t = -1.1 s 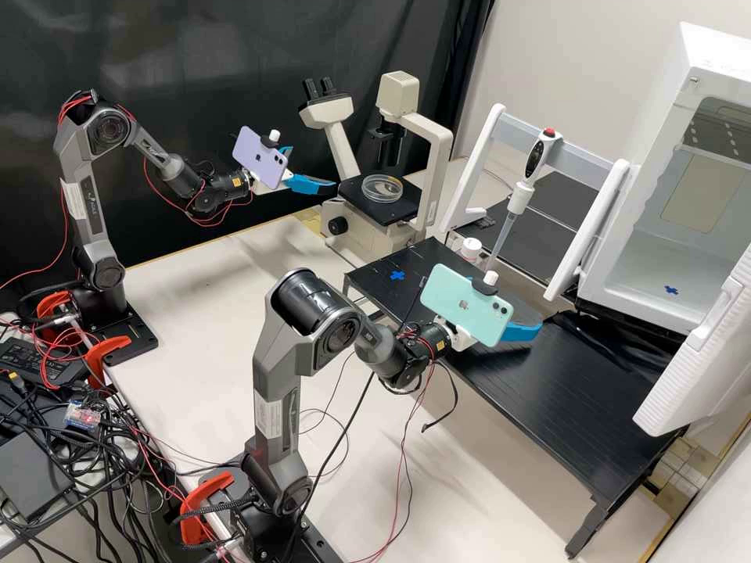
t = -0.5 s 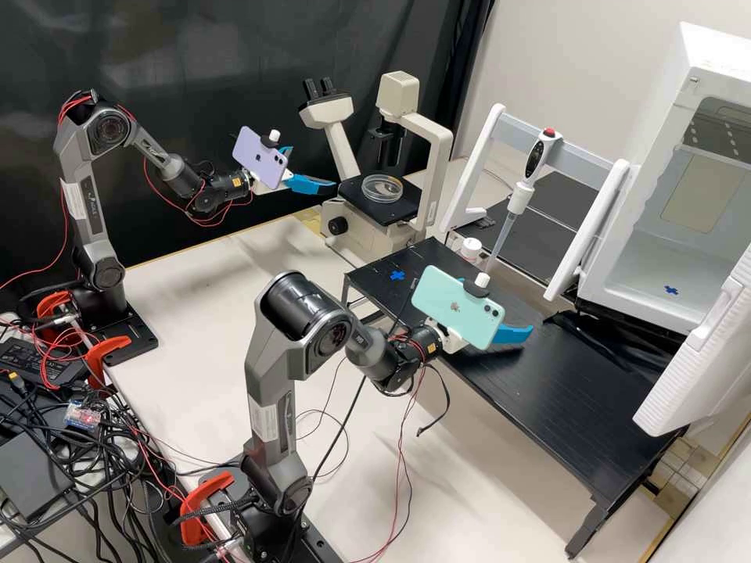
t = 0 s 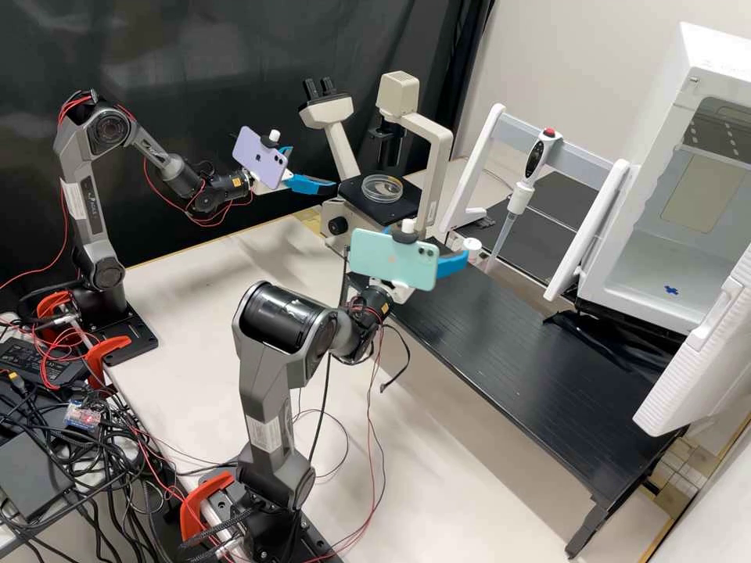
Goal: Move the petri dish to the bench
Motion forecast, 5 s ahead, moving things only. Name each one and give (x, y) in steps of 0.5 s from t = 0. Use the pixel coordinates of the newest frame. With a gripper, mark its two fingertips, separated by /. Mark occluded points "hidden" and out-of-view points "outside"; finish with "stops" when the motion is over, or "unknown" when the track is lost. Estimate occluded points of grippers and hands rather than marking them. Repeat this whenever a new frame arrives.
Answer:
robot's right gripper: (467, 254)/(396, 231) (430, 204)/(359, 198) (417, 183)/(349, 184) (410, 171)/(343, 173) (416, 175)/(351, 166) (423, 192)/(360, 183) (409, 200)/(379, 195) (406, 199)/(376, 194) (402, 201)/(372, 196) (400, 205)/(369, 199) (386, 201)/(353, 198)

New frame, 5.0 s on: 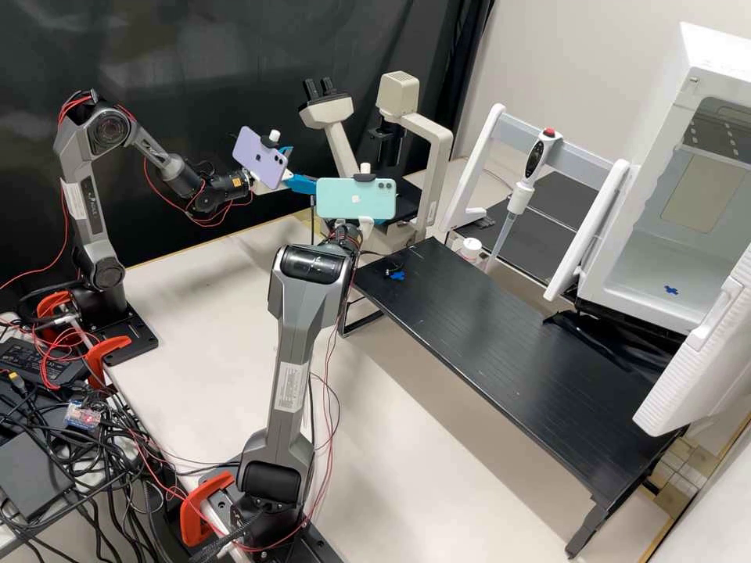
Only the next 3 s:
clear petri dish: hidden hidden (378, 229) (402, 250) (407, 258) (406, 266) (405, 276)
robot's right gripper: (386, 201)/(353, 198) (386, 230)/(353, 226) (403, 243)/(368, 234) (422, 260)/(387, 247) (427, 269)/(392, 257) (441, 284)/(370, 262) (438, 280)/(367, 260)

